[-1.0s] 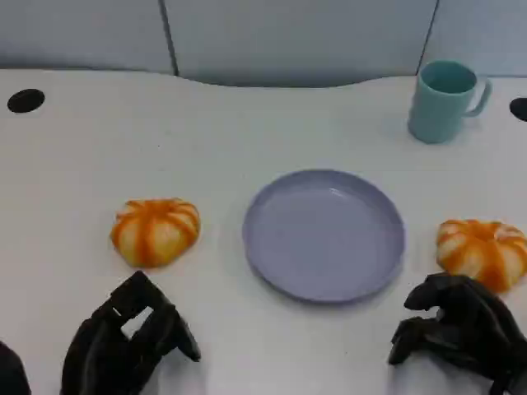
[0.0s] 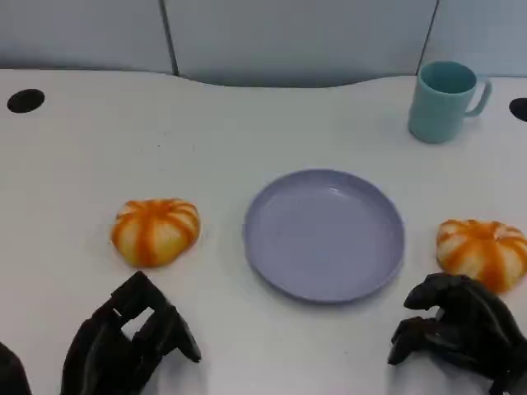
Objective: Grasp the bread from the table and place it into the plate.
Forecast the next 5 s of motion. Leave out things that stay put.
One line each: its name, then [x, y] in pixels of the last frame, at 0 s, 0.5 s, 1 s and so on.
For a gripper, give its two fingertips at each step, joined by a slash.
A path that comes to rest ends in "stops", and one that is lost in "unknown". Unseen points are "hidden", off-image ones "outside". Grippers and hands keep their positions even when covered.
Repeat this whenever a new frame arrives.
orange striped bread bun: [156, 232] [156, 232] [156, 232] [156, 232] [156, 232] [156, 232] [156, 232] [161, 231] [164, 234] [182, 199] [248, 175]
left gripper: [198, 359]/[165, 306] [198, 323]/[186, 247] [199, 287]/[207, 188] [169, 276]/[194, 168] [159, 267]/[186, 181] [154, 260]/[176, 189] [155, 256]/[176, 201] [161, 254]/[180, 206] [166, 262]/[178, 215] [197, 226]/[192, 176] [253, 207]/[260, 154]
right gripper: [391, 361]/[407, 305] [389, 360]/[405, 304] [387, 360]/[403, 303] [384, 360]/[400, 303] [382, 357]/[399, 301] [381, 356]/[399, 300] [382, 358]/[399, 302] [383, 362]/[400, 305] stops

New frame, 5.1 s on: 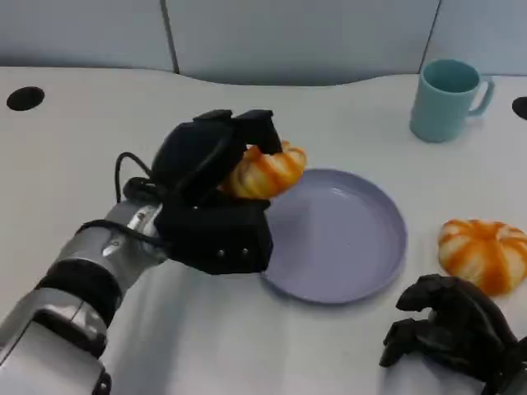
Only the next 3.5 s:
orange striped bread bun: [263, 171] [315, 194] [306, 217] [300, 231] stops
left gripper: [265, 205]/[276, 151] [302, 224]/[330, 176] [294, 244]/[329, 194] [302, 246]/[341, 172] [317, 224]/[335, 136] [265, 206]/[270, 143] [227, 272]/[199, 219] [205, 345]/[169, 296]

